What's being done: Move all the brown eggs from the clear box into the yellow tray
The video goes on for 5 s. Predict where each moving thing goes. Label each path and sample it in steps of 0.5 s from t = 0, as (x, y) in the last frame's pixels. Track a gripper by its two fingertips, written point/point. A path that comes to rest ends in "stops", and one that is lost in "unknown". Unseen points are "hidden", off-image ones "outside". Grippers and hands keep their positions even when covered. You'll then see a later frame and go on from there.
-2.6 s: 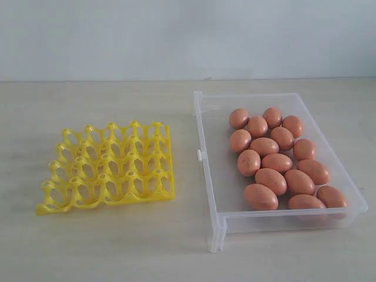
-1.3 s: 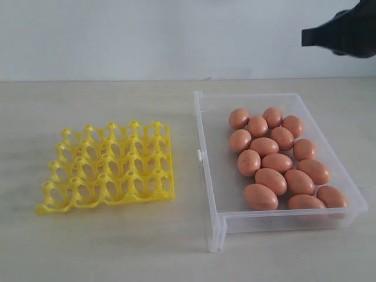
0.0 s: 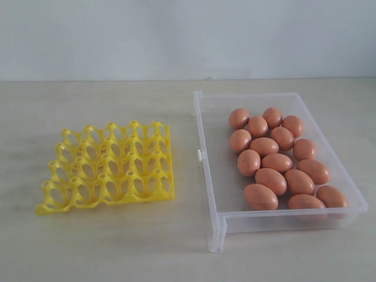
brown egg: (264, 147) (264, 147) (264, 147) (264, 148) (252, 143) (193, 104) (135, 66) hidden hidden hidden hidden
brown egg: (249, 163) (249, 163) (249, 163) (247, 163) (240, 166) (243, 168) (245, 170) stops
brown egg: (240, 141) (240, 141) (240, 141) (240, 141) (238, 141) (230, 136) (222, 131) (229, 133) (247, 139) (258, 145) (261, 148)
robot's right gripper: outside outside (266, 121)/(266, 120) (258, 152)/(266, 132) (256, 164)/(262, 145) (237, 134)/(250, 119) (138, 44)/(157, 38) (71, 102)/(89, 87) (151, 60)/(170, 42) outside/(16, 42) (68, 55)/(96, 39)

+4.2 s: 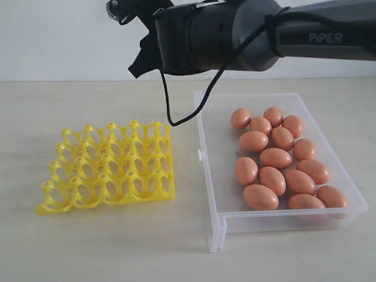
brown egg: hidden hidden hidden (66, 74) (71, 104) (70, 116) hidden hidden (75, 133) stops
brown egg: (253, 141) (261, 147) (261, 148) (261, 148) (261, 148) hidden hidden hidden (261, 148) stops
robot's right gripper: (155, 45)/(176, 26) outside/(23, 130) (69, 57)/(96, 44) (67, 80)/(85, 70) (55, 115)/(71, 106) (47, 122)/(65, 112) (54, 132)/(72, 122) (53, 130)/(74, 119) (34, 88)/(58, 78) (11, 58)/(11, 58) (39, 103)/(39, 103)

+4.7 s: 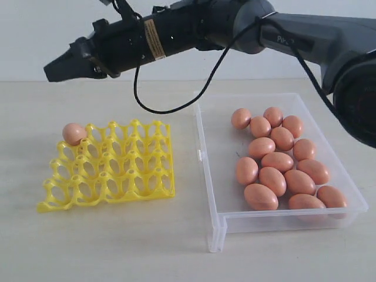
brown egg: (246, 170) (246, 170) (246, 170) (246, 170) (246, 170) (246, 170) (246, 170) (249, 171) (250, 170) (246, 161) (244, 145)
robot's right gripper: (41, 72)/(41, 72) (17, 70)/(17, 70) outside outside (298, 63)/(298, 63) (279, 89)/(279, 89) (234, 156)/(254, 144) (234, 174)/(263, 165) (234, 181)/(258, 175) (227, 164)/(249, 157) (229, 154)/(248, 142)

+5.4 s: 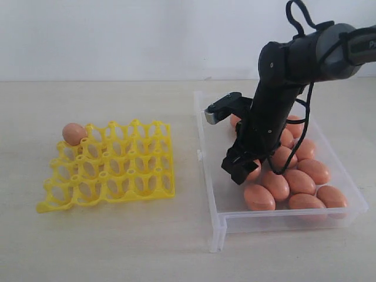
brown egg: (251, 169) (251, 173) (252, 176) (251, 177) hidden (264, 166) (241, 129) (217, 93) (193, 57) (156, 76) (119, 96)
brown egg: hidden hidden hidden hidden hidden (256, 141) (252, 139) (248, 136) (243, 134) stops
robot's right gripper: (236, 180)/(252, 166) (234, 182)/(253, 171) (235, 189)/(263, 182) (234, 188)/(263, 183) (245, 187)/(263, 170) (238, 163)/(263, 151) (254, 181)/(271, 171) (222, 107)/(242, 98) (178, 69)/(201, 59) (116, 65)/(137, 56) (80, 104)/(96, 96)

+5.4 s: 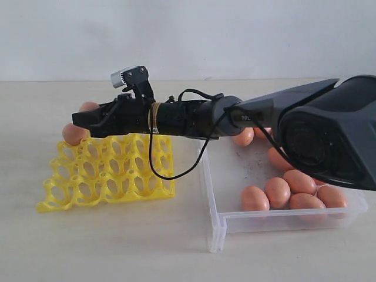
brown egg: (90, 111) (91, 115) (93, 119) (96, 126) (98, 129) stops
brown egg: (243, 134) (243, 134) (243, 134) (243, 134) (243, 134) (243, 134) (243, 134) (243, 134) (244, 134) (248, 137) (251, 142)
robot's right gripper: (74, 118)/(89, 111) (76, 124)/(92, 117) (80, 124)/(97, 117) (75, 125)/(98, 118) (82, 69)/(82, 69) (164, 83)/(164, 83) (309, 108)/(309, 108) (241, 110)/(245, 109) (226, 130)/(253, 130) (229, 134)/(256, 132) (235, 142)/(253, 140)

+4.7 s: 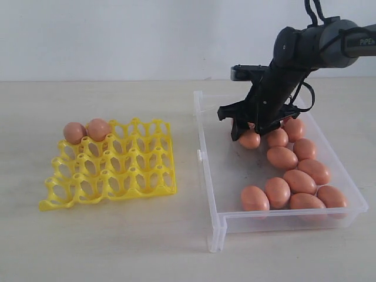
brown egg: (249, 139) (252, 144) (253, 144) (246, 128) (216, 96) (179, 77) (193, 45) (221, 15) (202, 42) (165, 30) (137, 72)
robot's right gripper: (234, 137)/(253, 136) (236, 145)/(254, 141) (239, 150)/(254, 143) (225, 140)/(240, 134) (201, 80)/(218, 75) (157, 106)/(170, 94) (232, 31)/(255, 14) (145, 19)/(171, 10) (213, 51)/(238, 38) (130, 40)/(151, 32) (94, 86)/(110, 78)

